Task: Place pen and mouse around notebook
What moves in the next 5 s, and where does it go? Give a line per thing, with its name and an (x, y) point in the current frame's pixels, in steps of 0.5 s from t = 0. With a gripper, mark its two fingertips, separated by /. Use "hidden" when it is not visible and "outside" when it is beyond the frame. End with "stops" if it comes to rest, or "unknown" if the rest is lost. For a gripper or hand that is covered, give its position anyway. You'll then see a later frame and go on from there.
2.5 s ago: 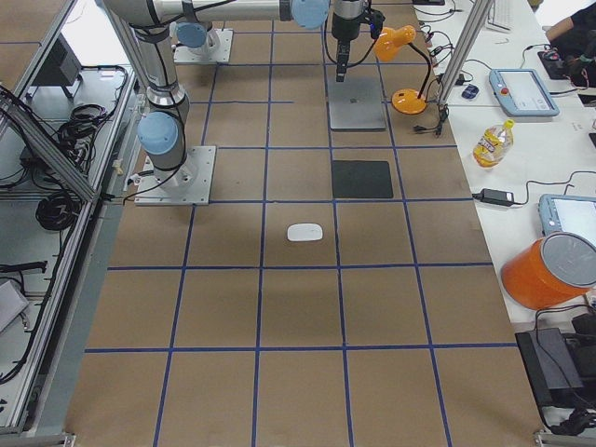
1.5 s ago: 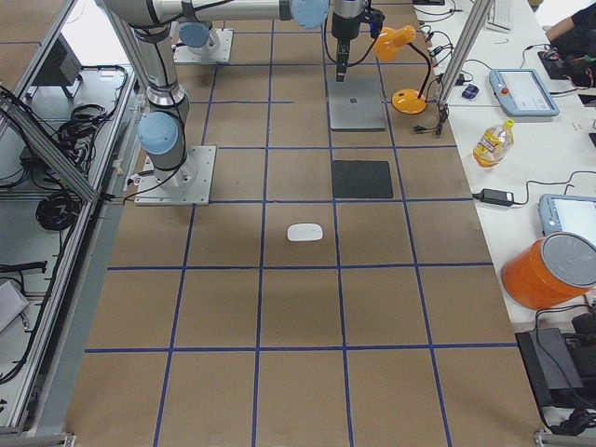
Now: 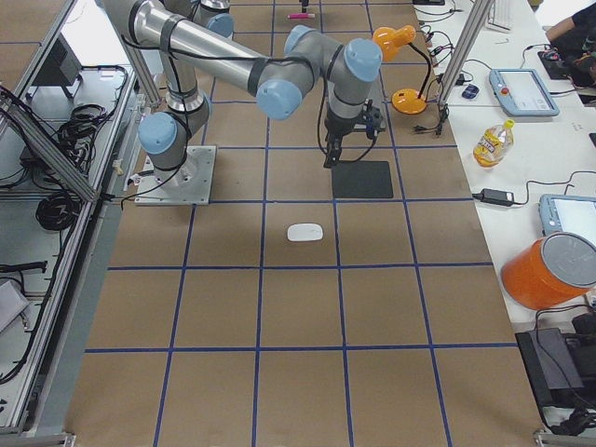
white computer mouse: (304, 233) (304, 233) (304, 233) (304, 233) (309, 233) (340, 208) (354, 193) (363, 181) (369, 173) stops
pink pen: (301, 16) (302, 14) (303, 12) (304, 10) (306, 19) (305, 45) hidden hidden hidden hidden hidden
right gripper: (329, 168)/(332, 157) (320, 193)/(323, 182) (312, 219)/(314, 206) (304, 245)/(305, 230) (308, 243)/(309, 230) (339, 219)/(340, 206) (354, 203)/(355, 191) (364, 190)/(364, 178) (371, 181)/(371, 169) (365, 168)/(365, 155) (343, 121)/(343, 109)
left gripper: (304, 15)/(304, 7) (305, 14)/(305, 8) (305, 14)/(306, 8) (305, 13)/(306, 8) (306, 21)/(309, 18) (304, 46)/(308, 44) (300, 64)/(309, 64) (296, 80)/(310, 82) (294, 92)/(311, 95) (295, 91)/(312, 94) (297, 79)/(317, 83)

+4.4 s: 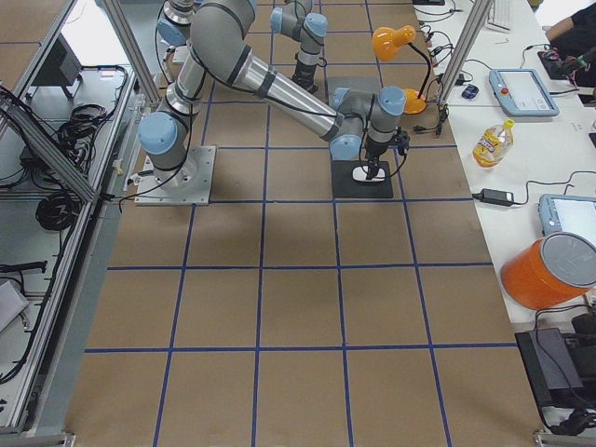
right gripper: (371, 180)/(371, 167) (348, 132)/(349, 120) (327, 88)/(328, 77) (323, 78)/(324, 68) stops
left gripper: (294, 94)/(311, 97) (297, 82)/(316, 86) (299, 71)/(320, 75) outside outside outside outside outside outside outside outside

